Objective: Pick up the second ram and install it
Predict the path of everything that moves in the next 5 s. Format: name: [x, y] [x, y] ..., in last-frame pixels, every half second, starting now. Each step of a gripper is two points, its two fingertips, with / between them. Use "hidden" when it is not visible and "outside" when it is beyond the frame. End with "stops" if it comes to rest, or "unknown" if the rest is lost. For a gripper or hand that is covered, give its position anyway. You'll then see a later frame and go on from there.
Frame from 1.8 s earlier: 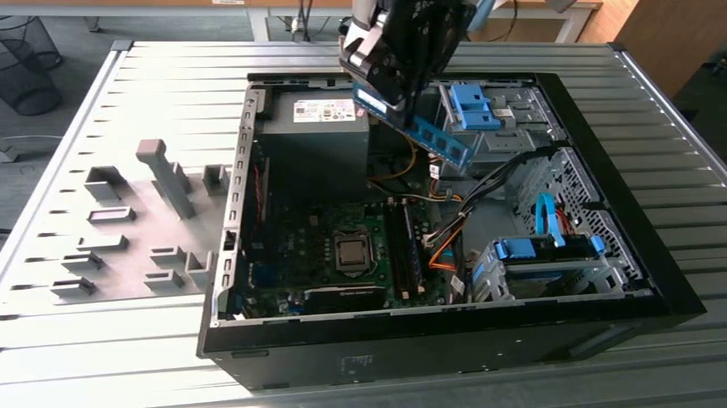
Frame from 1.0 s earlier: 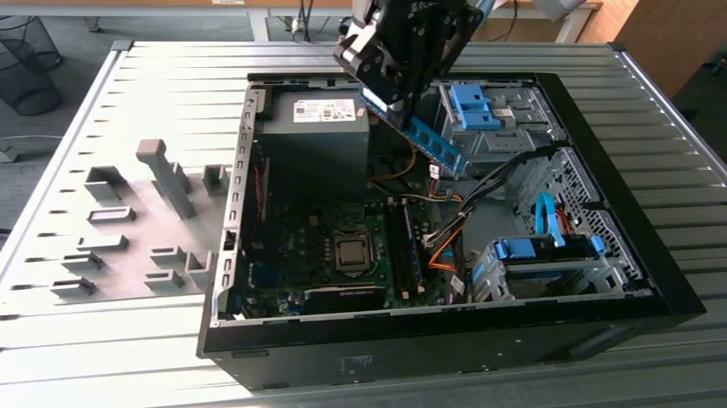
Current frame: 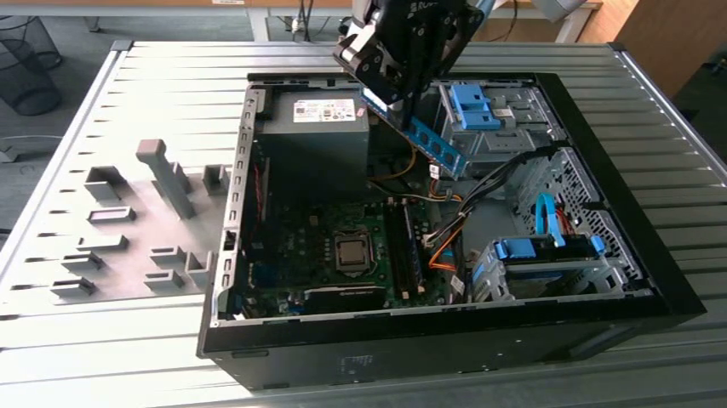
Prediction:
blue RAM stick: [411, 130] [410, 132] [409, 134] [408, 136] [408, 136] [408, 136] [408, 136] [407, 138] [406, 141] [405, 145] [403, 149]
gripper: [401, 128]/[398, 130] [401, 128]/[398, 130] [402, 130]/[398, 131] [402, 131]/[398, 132] [402, 131]/[398, 133] [402, 131]/[398, 133] [402, 132]/[398, 133] [402, 133]/[398, 135] [401, 137]/[397, 138] [401, 140]/[397, 141] [401, 144]/[396, 145]

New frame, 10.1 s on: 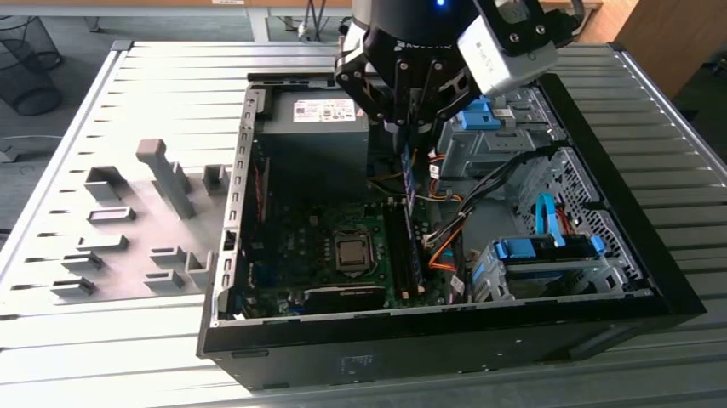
blue RAM stick: [407, 160] [405, 164] [404, 166] [403, 168] [403, 169] [403, 171] [403, 175] [403, 181] [403, 185] stops
gripper: [405, 153]/[401, 153] [404, 156]/[400, 156] [404, 160]/[399, 159] [404, 160]/[399, 160] [404, 160]/[399, 160] [403, 161]/[399, 161] [403, 166]/[399, 165] [403, 171]/[399, 171] [403, 175]/[399, 175] stops

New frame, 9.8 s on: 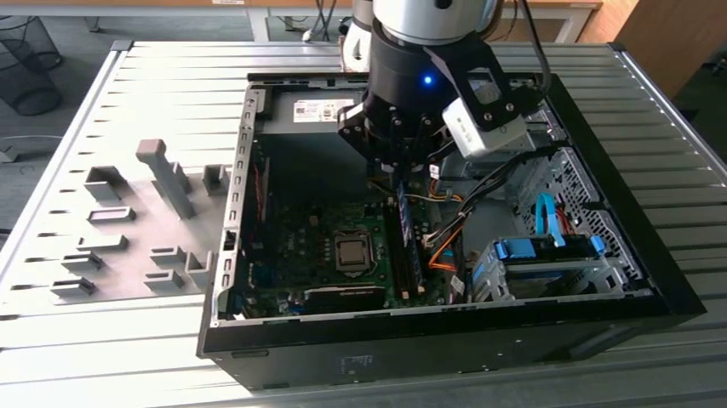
blue RAM stick: [401, 198] [401, 201] [400, 204] [400, 207] [400, 208] stops

